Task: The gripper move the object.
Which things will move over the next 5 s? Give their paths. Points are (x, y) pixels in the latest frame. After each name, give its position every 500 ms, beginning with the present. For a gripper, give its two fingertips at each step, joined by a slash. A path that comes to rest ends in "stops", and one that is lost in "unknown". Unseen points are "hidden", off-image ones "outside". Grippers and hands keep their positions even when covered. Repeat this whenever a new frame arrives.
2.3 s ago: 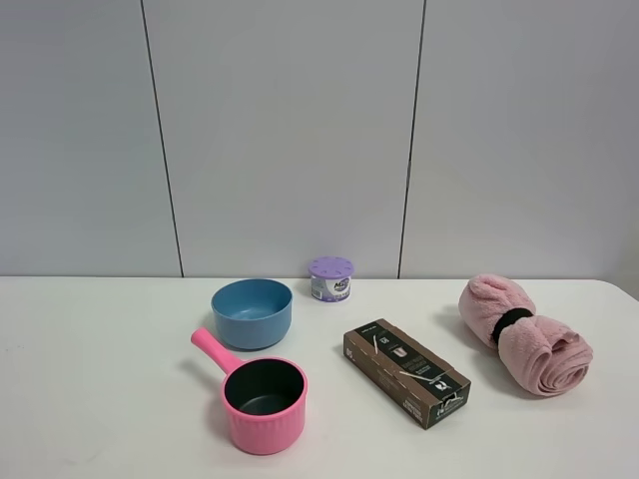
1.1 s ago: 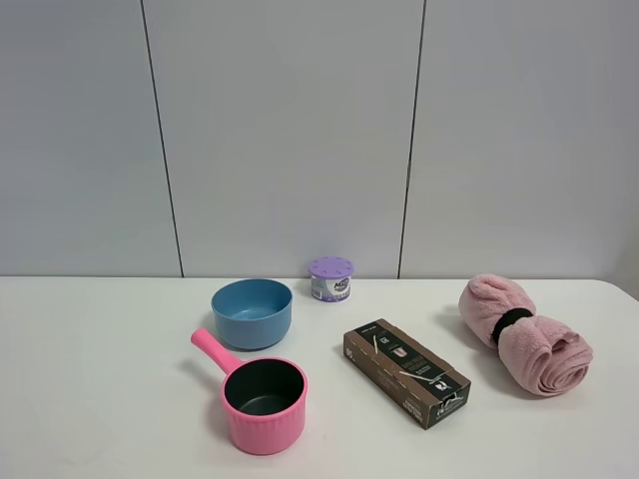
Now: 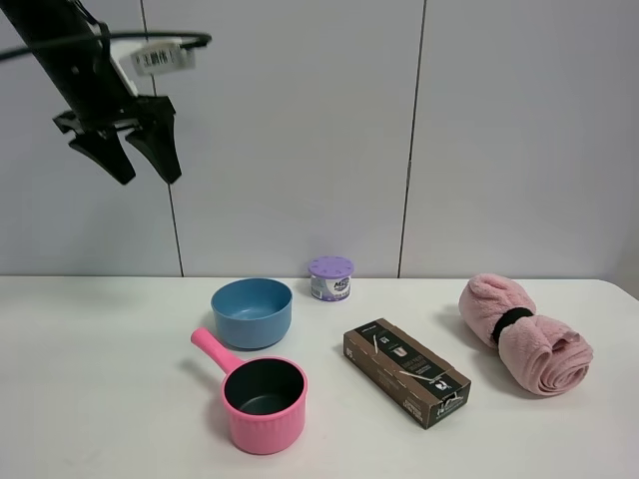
blue bowl: (252, 313) (252, 313) (252, 313) (252, 313) (252, 313) (252, 313) (252, 313) (259, 302) (269, 289) (301, 217) (352, 181)
black robot gripper: (129, 181)/(174, 181) (175, 258)/(217, 258) (196, 291)/(238, 296) (195, 309)/(237, 315) (195, 314)/(236, 320) (195, 316)/(235, 320) (201, 316)/(238, 320) (220, 306)/(245, 308) (242, 293)/(252, 294) (279, 225)/(285, 225) (330, 190)/(336, 190)

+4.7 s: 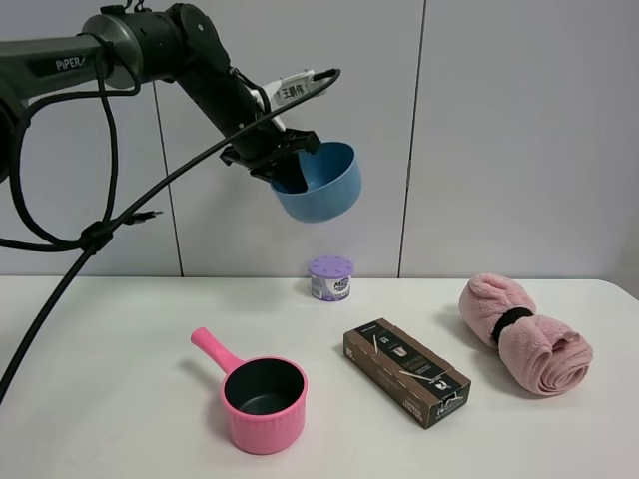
blue bowl: (316, 182) (371, 182) (400, 229) (396, 276) (420, 294) (475, 336) (529, 378) (549, 408) (544, 427) (516, 421) (508, 417)
black robot gripper: (295, 192)/(301, 192) (349, 191)/(355, 191) (379, 231)/(385, 231) (380, 269)/(386, 270) (404, 281)/(409, 284) (451, 315)/(456, 318) (499, 348)/(504, 353) (514, 377)/(519, 382) (513, 400)/(518, 405) (490, 394)/(495, 399) (479, 386)/(490, 396)

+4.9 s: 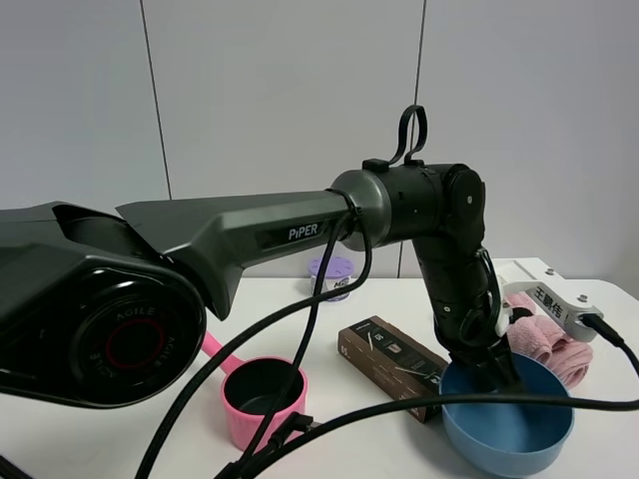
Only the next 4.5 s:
black robot gripper: (482, 387)/(487, 392) (467, 374)/(496, 398) (408, 181)/(447, 206) (283, 24)/(327, 44) outside outside outside outside outside outside

